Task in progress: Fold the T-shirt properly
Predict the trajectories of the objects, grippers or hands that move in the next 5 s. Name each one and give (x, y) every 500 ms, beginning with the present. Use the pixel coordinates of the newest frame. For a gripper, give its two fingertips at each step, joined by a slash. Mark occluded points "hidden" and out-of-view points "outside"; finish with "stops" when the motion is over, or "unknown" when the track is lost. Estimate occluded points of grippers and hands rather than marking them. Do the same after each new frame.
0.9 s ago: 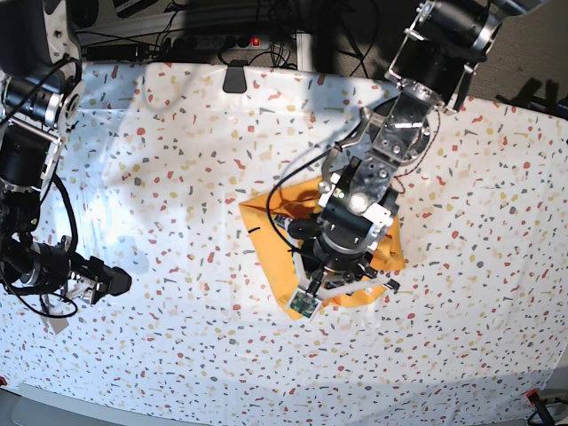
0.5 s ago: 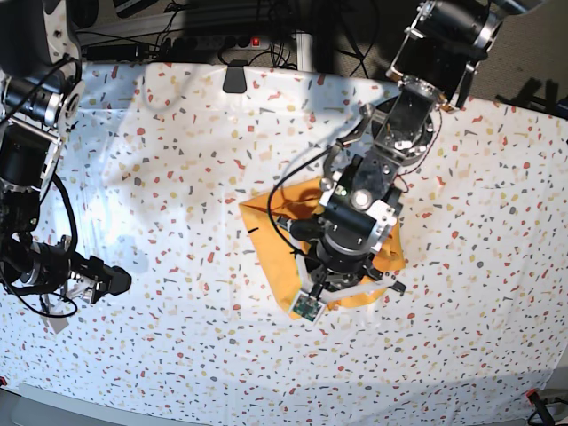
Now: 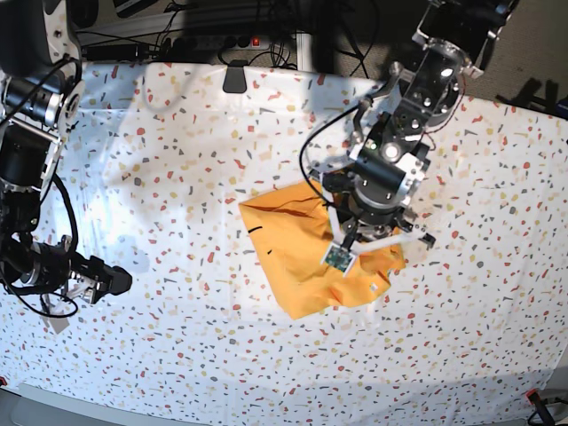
orange T-shirt: (323, 246) (333, 239) (335, 236) (335, 234) (337, 233) (337, 233) (329, 229) (314, 208) (286, 186) (270, 180) (269, 180)
robot's left gripper: (358, 239)/(357, 238) (388, 229)/(387, 229) (375, 192)/(374, 191) (395, 190)/(392, 189) (430, 182)/(419, 178) (402, 226)/(388, 222) (371, 179)/(360, 175) (375, 189)/(363, 185) (373, 179)/(362, 175) (352, 180)/(341, 177) (334, 147)/(323, 144)
robot's right gripper: (127, 292)/(109, 290) (127, 293)/(108, 290) (126, 292)/(108, 289) (128, 293)/(110, 290) (132, 307)/(117, 303) (251, 339)/(234, 336) (354, 312)/(332, 327) (308, 253)/(288, 265) (266, 220)/(245, 233) (204, 249)/(181, 255) (187, 230)/(165, 237)

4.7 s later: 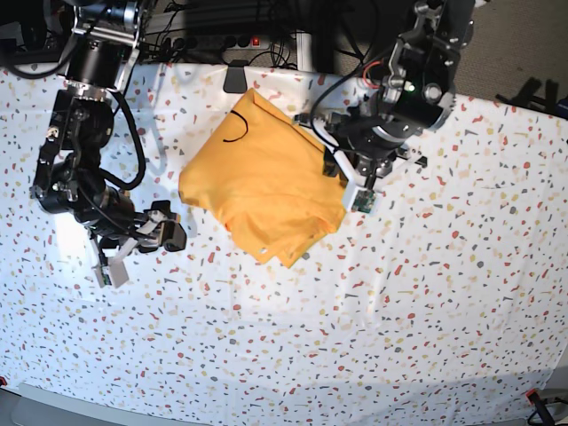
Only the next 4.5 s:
orange T-shirt: (268, 179) (269, 181) (272, 184) (277, 190) (283, 196) stops
robot's left gripper: (339, 175)/(327, 171) (336, 162)/(325, 159) (313, 197)/(303, 193) (319, 237)/(309, 233) (320, 235)/(310, 231) (325, 227)/(315, 223) (365, 250)/(359, 249) (458, 214)/(453, 213) (490, 86)/(485, 85) (437, 25)/(433, 24)
robot's right gripper: (186, 253)/(164, 259) (193, 206)/(171, 213) (208, 193)/(189, 199) (226, 191)/(207, 198) (260, 175)/(241, 187) (204, 235)/(184, 242) (186, 259)/(165, 266) (162, 190)/(140, 201) (165, 59)/(145, 69) outside

